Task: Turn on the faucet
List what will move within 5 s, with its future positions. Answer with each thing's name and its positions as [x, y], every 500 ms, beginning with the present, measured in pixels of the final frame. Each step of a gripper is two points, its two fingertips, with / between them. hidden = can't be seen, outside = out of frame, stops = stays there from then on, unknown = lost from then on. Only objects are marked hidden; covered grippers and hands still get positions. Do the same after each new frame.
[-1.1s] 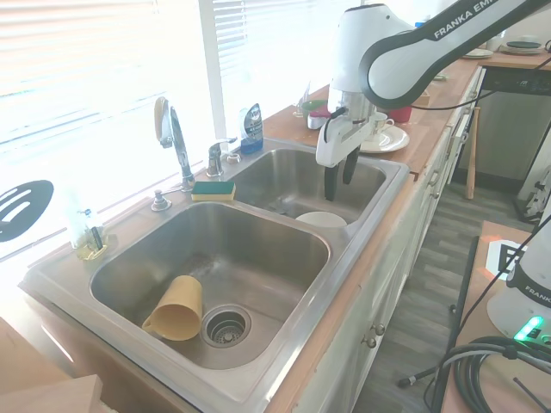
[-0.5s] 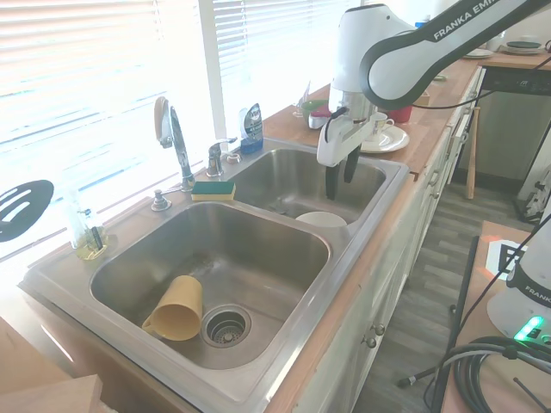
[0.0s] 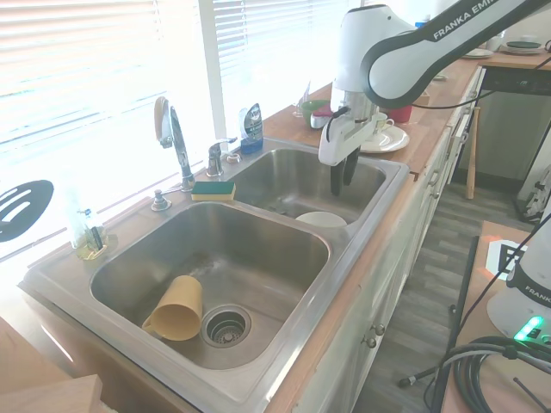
robot gripper: [336, 195]/[347, 185] [334, 192]/[338, 188] [292, 176]/[294, 175] [258, 164]/[260, 164] [241, 152]/[244, 152] [236, 146]/[239, 146] [244, 155]/[247, 155] [251, 162]/[254, 162] [240, 159]/[242, 159] [227, 153]/[230, 153] [221, 144]/[223, 144]

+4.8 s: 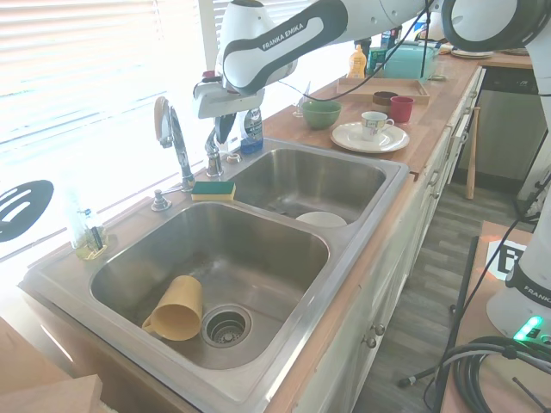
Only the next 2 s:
robot gripper: [220, 144]/[222, 144] [222, 144]/[225, 144] [273, 161]/[275, 160] [323, 177]/[326, 176] [354, 188]/[356, 186]

